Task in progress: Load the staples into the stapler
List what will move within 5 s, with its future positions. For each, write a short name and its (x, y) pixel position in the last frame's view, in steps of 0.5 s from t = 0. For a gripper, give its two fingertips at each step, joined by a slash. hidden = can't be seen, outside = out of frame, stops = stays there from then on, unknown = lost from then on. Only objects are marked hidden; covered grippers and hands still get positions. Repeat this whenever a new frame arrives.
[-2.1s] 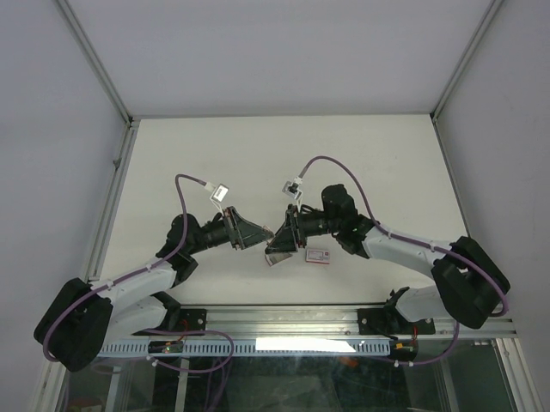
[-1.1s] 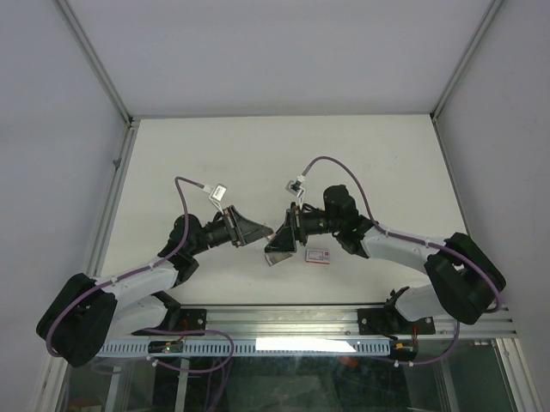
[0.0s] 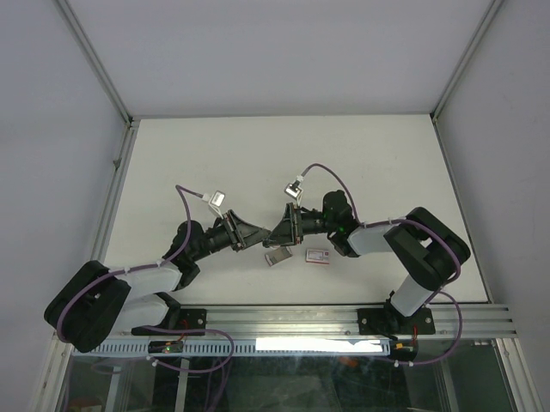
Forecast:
pink mini stapler: (270, 242) (271, 242) (271, 242) (271, 241) (271, 241) (271, 240) (274, 238) (270, 231) (262, 216) stops
robot's left gripper: (268, 233)/(270, 231) (268, 234)/(271, 231) (268, 233)/(271, 230) (268, 234)/(270, 232) (268, 233)/(270, 231) (267, 237)/(271, 233) (271, 237)/(272, 236) (268, 230)/(268, 228) (258, 215)/(258, 213) stops
robot's right gripper: (262, 243)/(264, 244) (263, 244)/(265, 246) (264, 245)/(265, 247) (265, 246)/(268, 247) (267, 247)/(268, 247) (267, 247)/(270, 247) (269, 249)/(273, 248) (270, 239)/(278, 238) (269, 225)/(273, 227) (258, 221)/(260, 222) (257, 220)/(261, 222)

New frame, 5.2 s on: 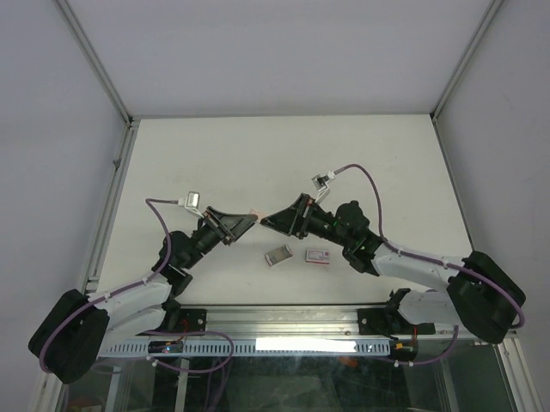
pink mini stapler: (257, 215) (246, 200) (239, 199) (235, 198) (235, 198) (235, 198) (235, 198) (235, 198) (235, 198) hidden hidden
white mini stapler: hidden (298, 221) (298, 221) (298, 221) hidden hidden hidden (286, 218) (273, 222) stops
robot's left gripper: (255, 217)/(256, 215) (237, 199)/(240, 196) (230, 197)/(235, 192) (213, 200)/(230, 187) (215, 207)/(232, 197) (220, 211)/(236, 203) (221, 214)/(237, 206) (225, 215)/(241, 208) (235, 221)/(251, 215) (250, 208)/(266, 204) (262, 210)/(279, 208)
robot's right gripper: (261, 220)/(270, 222) (293, 211)/(312, 209) (304, 213)/(325, 211) (309, 218)/(331, 215) (293, 229)/(315, 223) (292, 229)/(308, 224) (295, 230)/(302, 227) (288, 227)/(290, 226) (269, 241)/(281, 229) (285, 221)/(305, 212) (298, 230)/(317, 225)

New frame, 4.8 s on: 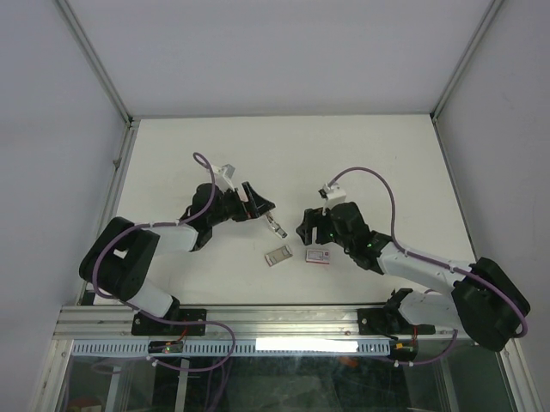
robot's left gripper: (257, 208)/(274, 205) (267, 213)/(285, 214) (270, 214)/(289, 218) (276, 220)/(295, 226) (254, 207)/(273, 204) (244, 226)/(260, 218) (246, 228)/(260, 219) (254, 232)/(264, 222) (268, 227)/(274, 221) stops
robot's right gripper: (297, 229)/(316, 224) (297, 231)/(315, 226) (297, 232)/(316, 228) (298, 233)/(317, 230) (285, 235)/(303, 225) (276, 237)/(288, 229) (278, 235)/(283, 231) (275, 230)/(280, 226) (275, 234)/(279, 230) stops

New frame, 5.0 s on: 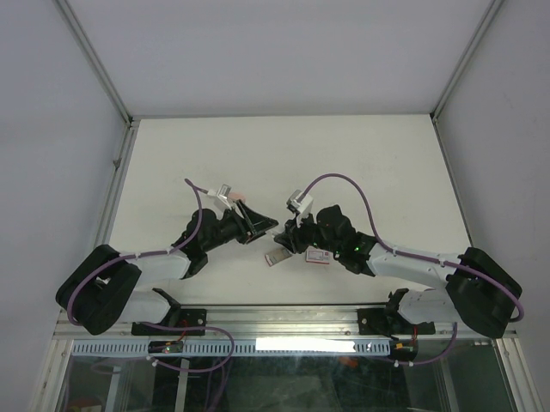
robot's right gripper: (275, 238)/(279, 233) (275, 237)/(279, 232) (272, 239)/(287, 224) (276, 239)/(285, 228) (274, 246)/(276, 244) (271, 248)/(276, 240) (270, 247)/(272, 244) (268, 247)/(272, 247) (269, 246)/(272, 247) stops

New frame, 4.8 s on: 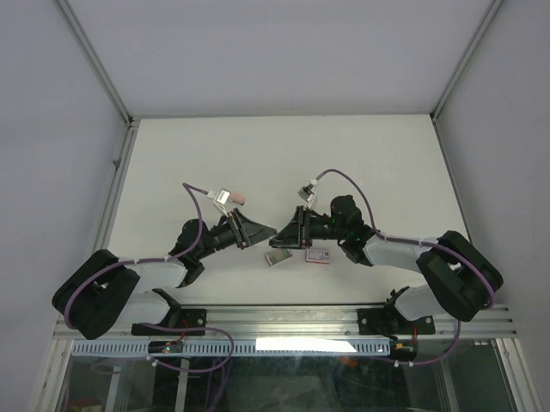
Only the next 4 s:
white mini stapler: (274, 236) (274, 235) (269, 226) (265, 223) (264, 217) (265, 209) (264, 200) stops
robot's left gripper: (274, 232)/(276, 230) (272, 232)/(274, 231) (263, 217)/(264, 215) (261, 217)/(262, 215) (259, 218)/(261, 214) (218, 204)/(233, 196) (215, 212)/(233, 203) (213, 214)/(231, 205) (200, 212)/(220, 201)
robot's right gripper: (269, 243)/(271, 244) (270, 236)/(276, 240) (266, 231)/(271, 237) (263, 224)/(267, 228) (263, 223)/(265, 224) (264, 211)/(268, 213) (262, 202)/(266, 203) (261, 195)/(275, 199) (290, 194)/(312, 196)

